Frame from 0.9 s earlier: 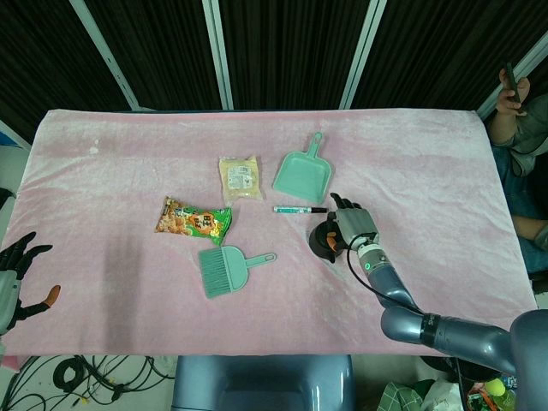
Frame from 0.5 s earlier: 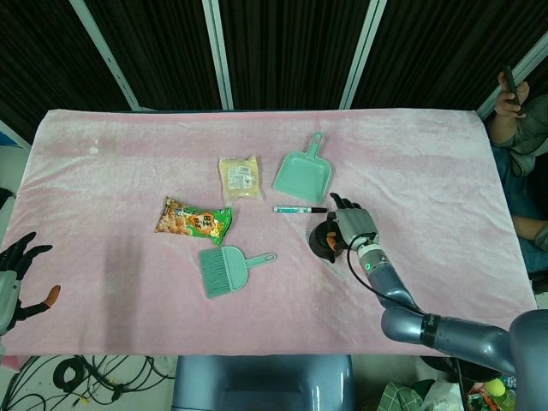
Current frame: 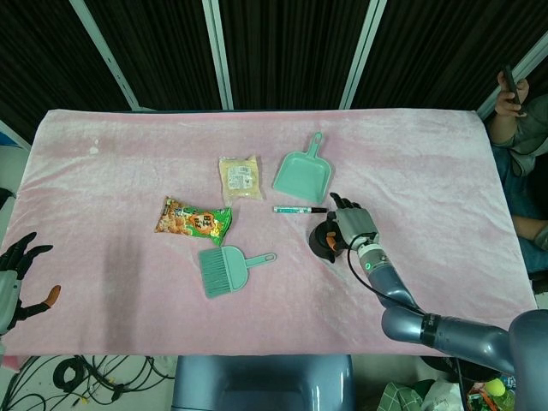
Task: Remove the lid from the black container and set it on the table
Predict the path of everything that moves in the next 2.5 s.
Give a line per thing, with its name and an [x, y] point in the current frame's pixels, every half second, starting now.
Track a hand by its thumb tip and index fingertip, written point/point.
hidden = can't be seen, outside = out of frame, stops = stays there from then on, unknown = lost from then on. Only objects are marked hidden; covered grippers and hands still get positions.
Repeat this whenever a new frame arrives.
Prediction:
round black lid: [330, 234] [330, 234] [332, 228] [378, 235] [384, 268] [380, 269]
right robot hand: [329, 237]/[330, 229] [328, 237]/[329, 228] [330, 229]/[331, 222] [377, 238]/[377, 229] [383, 270]/[384, 261] [383, 277]/[381, 244]

